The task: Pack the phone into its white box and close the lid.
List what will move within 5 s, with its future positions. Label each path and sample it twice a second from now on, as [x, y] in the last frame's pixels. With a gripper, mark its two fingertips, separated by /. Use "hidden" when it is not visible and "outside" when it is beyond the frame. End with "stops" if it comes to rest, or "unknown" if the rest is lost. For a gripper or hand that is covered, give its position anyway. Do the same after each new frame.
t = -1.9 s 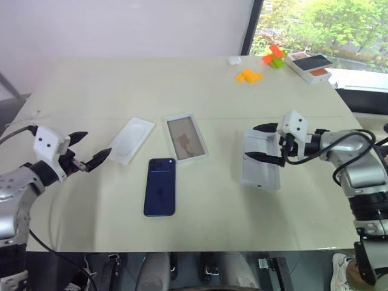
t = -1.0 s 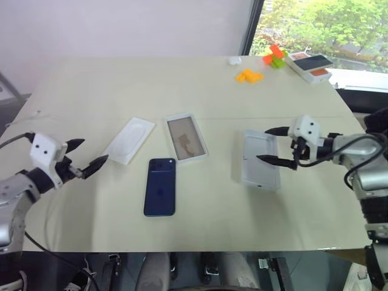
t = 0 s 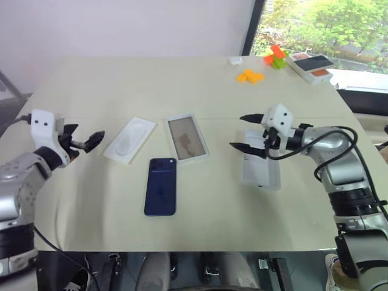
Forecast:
white insert tray: [129, 141] [129, 141] [130, 140] [137, 138] [151, 133] [165, 128] [176, 129] [183, 134] [184, 135] [187, 135] [188, 136]
left gripper: [78, 124]/[105, 131] [91, 131]/[115, 133] [111, 135]/[129, 137] [126, 134]/[131, 136] [139, 130]/[144, 131] [152, 125]/[156, 126] [162, 126]/[166, 126] [169, 131]/[173, 131] [179, 129]/[184, 126] [183, 141]/[194, 137] [180, 144]/[193, 141]
right gripper: [239, 118]/[229, 143] [220, 123]/[212, 150] [218, 125]/[210, 151] [218, 124]/[210, 151] [221, 122]/[212, 149] [224, 121]/[214, 147] [227, 120]/[218, 146] stops

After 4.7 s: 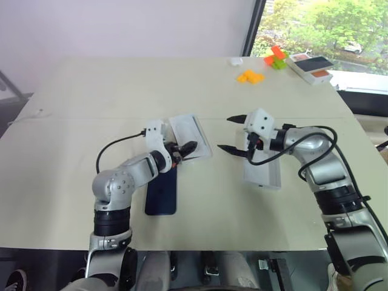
left gripper: [185, 147]/[197, 142] [178, 142]/[191, 140] [174, 139]/[187, 139] [187, 143]/[192, 144] [170, 140]/[173, 141] [141, 143]/[143, 144] [129, 178]/[131, 177] [143, 187]/[148, 184] [149, 187]/[160, 180] [149, 187]/[164, 180] [153, 184]/[167, 177]
right gripper: [226, 119]/[217, 145] [226, 119]/[217, 145] [226, 119]/[217, 145] [227, 117]/[217, 143] [223, 119]/[215, 142] [213, 130]/[209, 146] [194, 163]/[194, 164] [190, 175]/[190, 177] [182, 177]/[182, 178] [175, 177]/[175, 178] [176, 175]/[176, 176]

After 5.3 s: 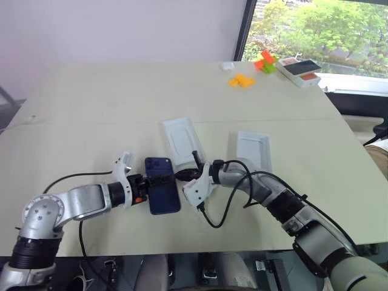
white insert tray: [183, 140] [183, 140] [182, 139] [183, 137] [183, 137] [184, 138] [186, 141] [189, 146] [192, 152] [192, 155] [193, 155]
white box base with brown interior: [183, 142] [183, 142] [182, 141] [183, 139] [183, 139] [184, 140] [186, 143] [189, 148] [192, 153] [192, 156] [193, 157]
dark blue phone: [162, 186] [165, 184] [163, 188] [133, 151] [125, 138] [127, 136] [128, 135] [130, 136] [131, 136] [133, 137] [167, 150]
left gripper: [157, 184]/[174, 178] [157, 185]/[165, 181] [155, 189]/[159, 187] [129, 156]/[132, 154] [125, 145]/[128, 142] [126, 143]/[130, 140] [127, 143]/[130, 140] [128, 144]/[131, 141] [128, 144]/[131, 141] [131, 144]/[134, 141] [164, 153]/[167, 151]
right gripper: [174, 175]/[174, 176] [175, 174]/[175, 176] [174, 177]/[175, 182] [178, 153]/[181, 177] [181, 153]/[184, 179] [184, 155]/[185, 169] [185, 158]/[185, 166] [186, 165]/[186, 173] [188, 171]/[187, 179] [184, 168]/[182, 190] [206, 127]/[201, 155]

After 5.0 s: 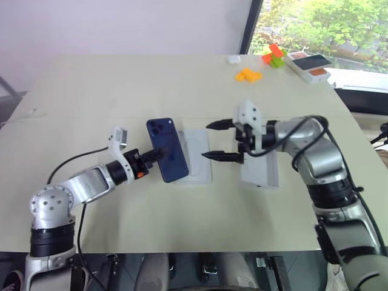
dark blue phone: [167, 150] [182, 152] [188, 154] [190, 155] [189, 156] [189, 156] [190, 156] [191, 156] [194, 156] stops
left gripper: [164, 153]/[167, 151] [178, 152]/[181, 150] [183, 155]/[187, 153] [184, 155]/[195, 148] [176, 154]/[186, 149] [174, 152]/[181, 149] [174, 149]/[177, 147] [175, 147]/[177, 145] [178, 146]/[180, 144] [180, 145]/[182, 143] [182, 144]/[184, 142]
right gripper: [206, 127]/[201, 155] [212, 133]/[207, 160] [212, 135]/[206, 161] [211, 136]/[205, 162] [209, 133]/[203, 160] [207, 133]/[203, 152] [205, 134]/[204, 142] [204, 136]/[204, 138] [209, 134]/[209, 136] [213, 133]/[213, 135] [214, 137]/[215, 139]

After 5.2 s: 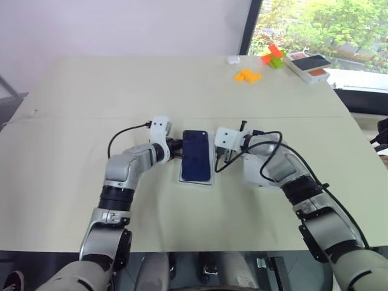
left gripper: [182, 144]/[184, 142] [182, 144]/[184, 142] [183, 143]/[185, 141] [184, 140]/[185, 138] [183, 139]/[184, 137] [186, 138]/[188, 136] [188, 142]/[190, 140] [190, 151]/[191, 150] [192, 158]/[194, 157] [191, 154]/[195, 154] [177, 141]/[189, 147]
right gripper: [215, 139]/[215, 141] [214, 138]/[214, 140] [214, 139]/[214, 141] [213, 139]/[214, 141] [212, 136]/[213, 138] [206, 133]/[207, 135] [204, 137]/[204, 139] [204, 149]/[204, 151] [203, 156]/[203, 157] [204, 147]/[204, 149] [208, 130]/[205, 138]

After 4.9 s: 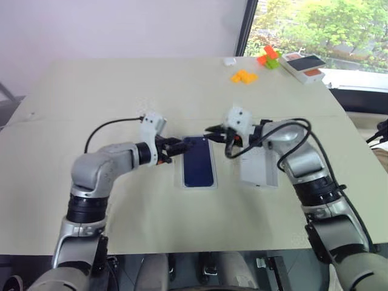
white box lid: [258, 158] [258, 158] [258, 158] [246, 149] [227, 133] [208, 117] [197, 119] [191, 122] [181, 122] [162, 127] [166, 143]
left gripper: [183, 141]/[195, 144] [153, 141]/[168, 156] [141, 140]/[155, 161] [138, 139]/[153, 160] [135, 136]/[151, 155] [132, 132]/[148, 150] [132, 131]/[149, 147] [132, 130]/[149, 145] [132, 130]/[149, 145] [132, 130]/[150, 145] [135, 131]/[152, 146]
right gripper: [204, 130]/[203, 136] [225, 130]/[214, 146] [234, 138]/[224, 154] [227, 133]/[219, 145] [215, 121]/[208, 127] [202, 110]/[197, 109] [192, 111]/[187, 109] [185, 112]/[180, 110] [175, 112]/[170, 110] [156, 117]/[151, 115] [160, 131]/[155, 128]

